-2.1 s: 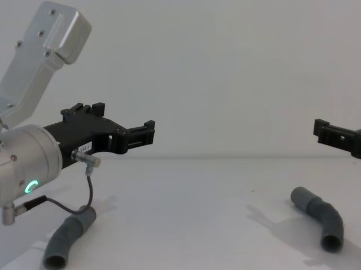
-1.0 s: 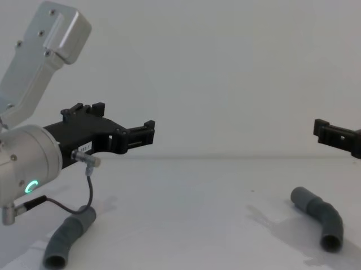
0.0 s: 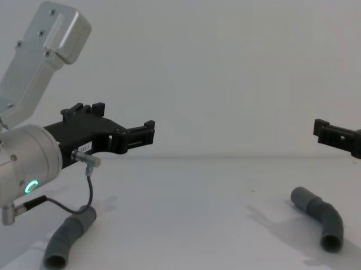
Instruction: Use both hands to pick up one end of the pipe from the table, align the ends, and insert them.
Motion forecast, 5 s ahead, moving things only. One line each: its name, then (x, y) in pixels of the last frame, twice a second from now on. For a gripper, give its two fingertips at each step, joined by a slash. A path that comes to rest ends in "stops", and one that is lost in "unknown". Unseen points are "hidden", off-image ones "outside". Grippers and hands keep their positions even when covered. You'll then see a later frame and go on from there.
left gripper: (99, 109)/(150, 128) (99, 109)/(150, 128) (99, 109)/(150, 128) (98, 110)/(148, 130) (89, 121)/(140, 138) (76, 136)/(129, 151) (65, 149)/(121, 161) (56, 169)/(110, 178) (49, 200)/(103, 208) (53, 217)/(107, 223) (60, 214)/(113, 221)

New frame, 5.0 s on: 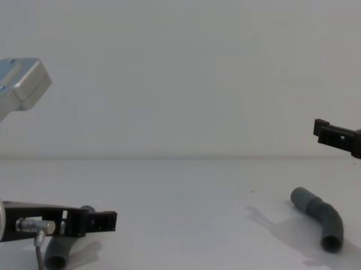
left gripper: (60, 214)/(113, 221) (58, 213)/(110, 217) (49, 207)/(101, 211) (43, 204)/(94, 210) (41, 208)/(92, 215) (44, 216)/(94, 223) (52, 224)/(101, 232) (56, 228)/(100, 235) (61, 229)/(92, 235) (67, 231)/(85, 236) (67, 231)/(85, 236)

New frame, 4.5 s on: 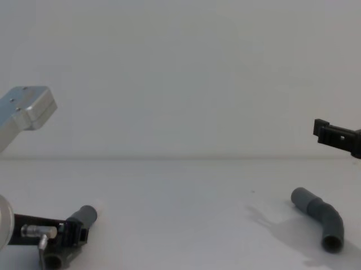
right gripper: (318, 127)/(360, 121) (318, 128)/(360, 123) (318, 130)/(360, 124) (318, 137)/(360, 132) (316, 157)/(360, 151) (313, 180)/(360, 172) (309, 191)/(358, 183) (307, 200)/(355, 192) (306, 208)/(353, 200) (305, 215)/(353, 206) (306, 220)/(351, 211)

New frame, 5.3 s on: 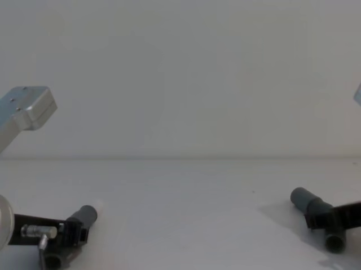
gray hose with white connector: (70, 233) (70, 233) (70, 233) (70, 233) (78, 224) (87, 200) (98, 174) (107, 168) (114, 176) (120, 185) (130, 197)
gray hose with wide socket: (323, 216) (326, 217) (327, 217) (328, 217) (327, 215) (327, 205) (327, 197) (328, 198) (327, 198) (325, 199) (320, 206)
left gripper: (67, 231)/(85, 236) (67, 231)/(85, 236) (67, 231)/(85, 236) (67, 231)/(85, 236) (75, 221)/(93, 227) (84, 196)/(102, 203) (93, 168)/(112, 178) (102, 161)/(120, 174) (108, 169)/(123, 186) (114, 177)/(126, 197) (123, 188)/(133, 212)
right gripper: (309, 221)/(350, 212) (321, 219)/(338, 214) (324, 219)/(338, 214) (324, 219)/(338, 214) (323, 216)/(338, 210) (324, 207)/(339, 200) (329, 203)/(342, 193) (334, 206)/(346, 195) (334, 208)/(346, 196) (335, 211)/(346, 198) (332, 218)/(342, 204)

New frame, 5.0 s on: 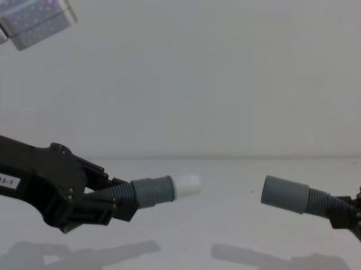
gray hose with white connector: (130, 197) (137, 209) (146, 211) (153, 210) (151, 213) (152, 213) (157, 215) (161, 222) (162, 226) (162, 230) (162, 231)
gray hose with wide socket: (320, 206) (317, 214) (315, 217) (313, 218) (311, 218) (308, 220) (306, 221) (305, 222) (303, 224) (301, 225) (300, 227)
left gripper: (123, 188)/(133, 212) (130, 199)/(138, 225) (140, 200)/(147, 229) (146, 199)/(153, 229) (145, 201)/(151, 232) (145, 201)/(152, 232) (150, 203)/(156, 234) (154, 209)/(160, 241) (155, 213)/(161, 246) (156, 218)/(162, 252) (156, 219)/(162, 253)
right gripper: (332, 218)/(342, 204) (330, 228)/(338, 211) (329, 232)/(337, 214) (327, 233)/(335, 215) (324, 234)/(331, 216) (322, 235)/(328, 217) (319, 235)/(326, 217) (318, 234)/(324, 215) (318, 235)/(323, 216) (317, 237)/(322, 217) (318, 240)/(322, 218)

